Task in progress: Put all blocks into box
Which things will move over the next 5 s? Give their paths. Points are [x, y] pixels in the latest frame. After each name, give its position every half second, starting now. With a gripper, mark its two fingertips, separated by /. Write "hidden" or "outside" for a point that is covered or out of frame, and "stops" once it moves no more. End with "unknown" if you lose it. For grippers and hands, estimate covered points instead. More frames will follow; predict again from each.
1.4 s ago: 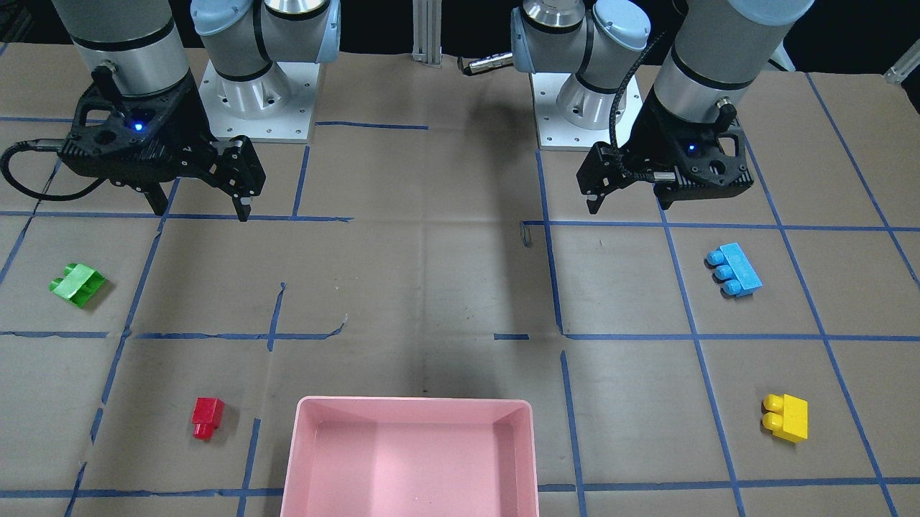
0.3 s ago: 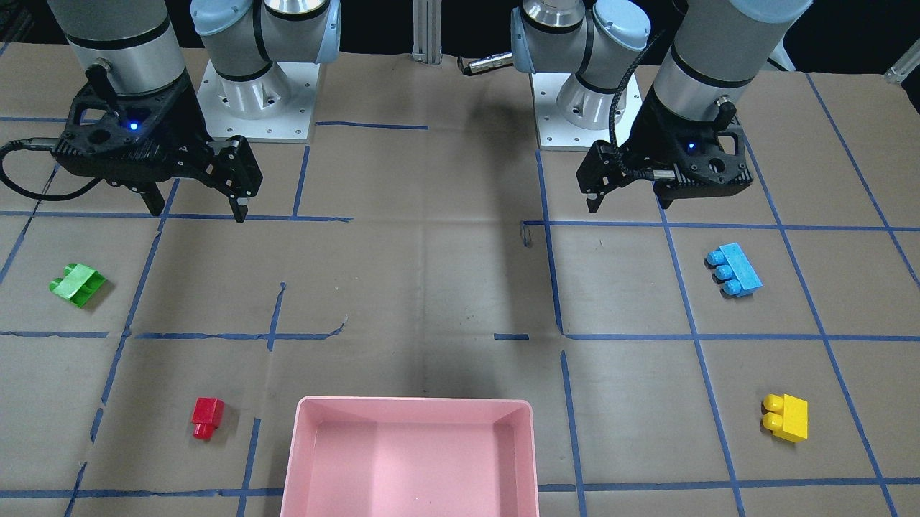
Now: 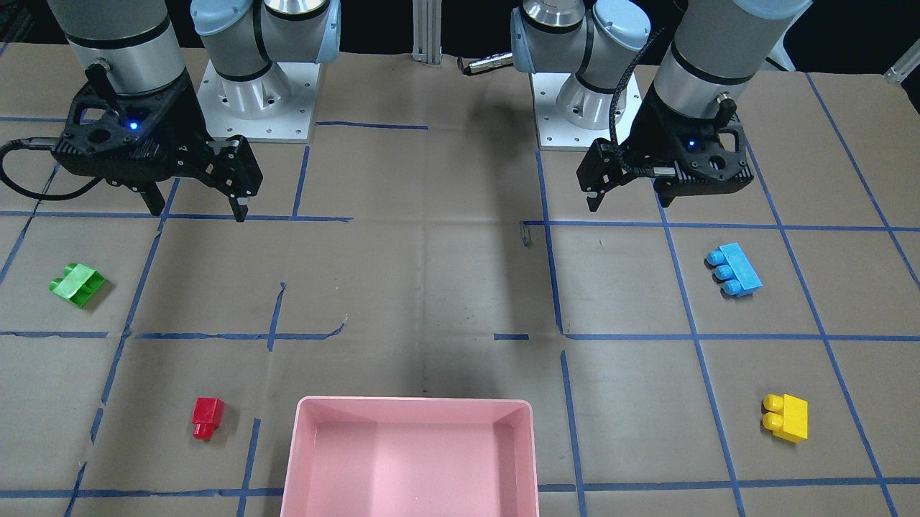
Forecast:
robot's left gripper: [656, 204]/[591, 208] [665, 204]/[601, 209] [757, 211]/[698, 218] [836, 195]/[787, 205] [830, 200]/[785, 211] [795, 223]/[753, 235] [775, 244]/[735, 256] [763, 261]/[725, 272] [758, 273]/[720, 284] [755, 275]/[721, 285] [741, 276]/[715, 283]
robot's right gripper: [241, 218]/[165, 212] [241, 218]/[166, 212] [192, 220]/[113, 218] [46, 221]/outside [50, 254]/outside [75, 268]/[21, 257] [80, 274]/[31, 262] [86, 284]/[38, 272] [96, 292]/[49, 282] [100, 291]/[54, 281] [100, 285]/[53, 275]

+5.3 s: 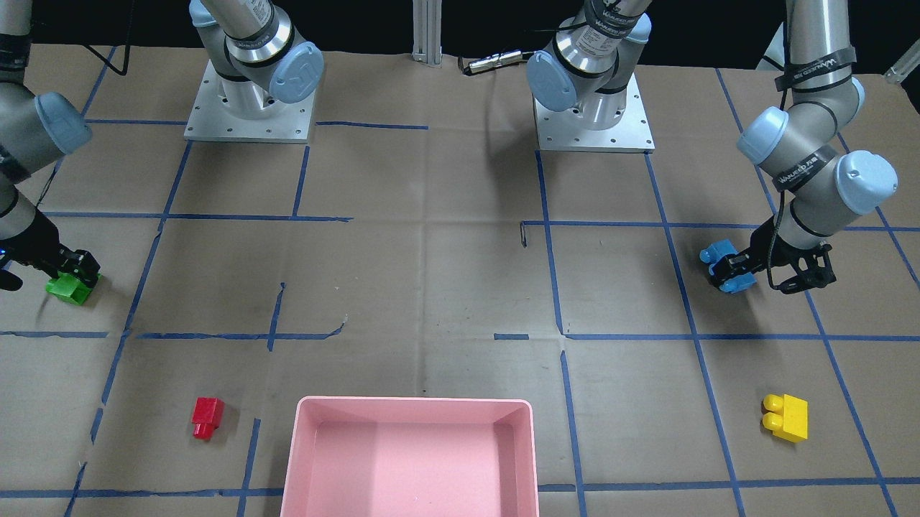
green block: [70, 286] [54, 293] [37, 300] [200, 382] [372, 468] [389, 482] [389, 489] stops
blue block: [727, 267] [747, 267] [767, 267] [790, 292] [814, 319] [727, 367] [627, 418] [534, 461] [477, 464] [445, 465] [443, 463]
robot's left gripper: [738, 275]/[713, 281] [750, 277]/[725, 284] [806, 275]/[777, 280] [852, 281]/[814, 281] [832, 333]/[788, 328] [807, 381]/[761, 376] [726, 453]/[677, 451] [552, 477]/[504, 479] [485, 465]/[439, 466] [500, 470]/[433, 472] [657, 476]/[586, 487]
robot's right gripper: [95, 283]/[55, 274] [74, 284]/[42, 277] [65, 327]/[27, 330] [245, 408]/[200, 427] [406, 454]/[364, 473] [425, 457]/[359, 488] [312, 449]/[242, 468] [223, 414]/[158, 421] [222, 416]/[162, 415] [234, 407]/[179, 404] [223, 403]/[200, 401]

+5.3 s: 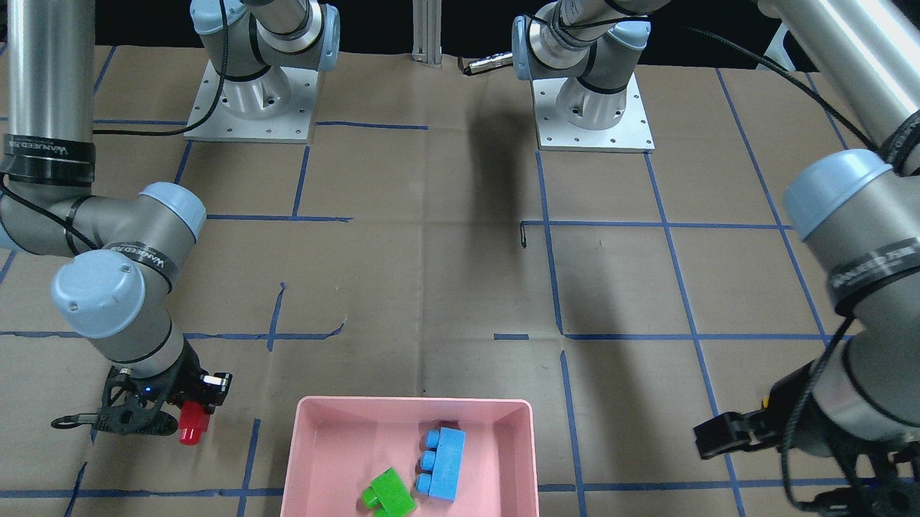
red block: [193, 421] [274, 454] [356, 487] [421, 512] [442, 513] [463, 514] [466, 514] [466, 514] [466, 514] [466, 514] hidden
yellow block: hidden hidden hidden [785, 416] [785, 416] [785, 416] [787, 419] [794, 422] [827, 426] [840, 433] [707, 451]
robot's left gripper: [760, 448]/[690, 455] [847, 394]/[783, 384] [862, 397]/[802, 374] [833, 413]/[777, 391] [820, 424]/[765, 402] [807, 428]/[756, 407] [803, 427]/[758, 408] [804, 424]/[769, 410] [822, 426]/[784, 412] [871, 433]/[827, 419] [764, 445]/[719, 442]
robot's right gripper: [211, 407]/[190, 405] [200, 423]/[173, 425] [398, 498]/[372, 505] [465, 513]/outside [464, 496]/[394, 513] [365, 394]/[289, 411] [306, 206]/[227, 223] [295, 149]/[225, 158] [275, 146]/[205, 151] [261, 150]/[189, 155] [261, 155]/[189, 160]

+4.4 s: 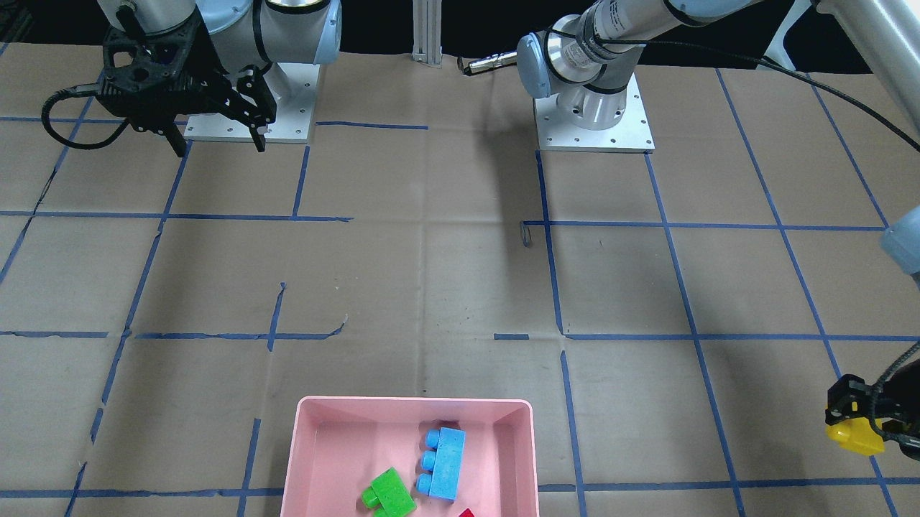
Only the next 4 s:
yellow block: [855, 431] [722, 449] [588, 466] [455, 484] [470, 487] [492, 488] stops
robot's left gripper: [868, 432]/[825, 418] [787, 444]/[743, 440] [571, 456]/[526, 461] [467, 469]/[423, 472] [489, 467]/[420, 471] [606, 390]/[533, 385] [653, 266]/[584, 257] [657, 233]/[589, 224] [664, 231]/[596, 223]

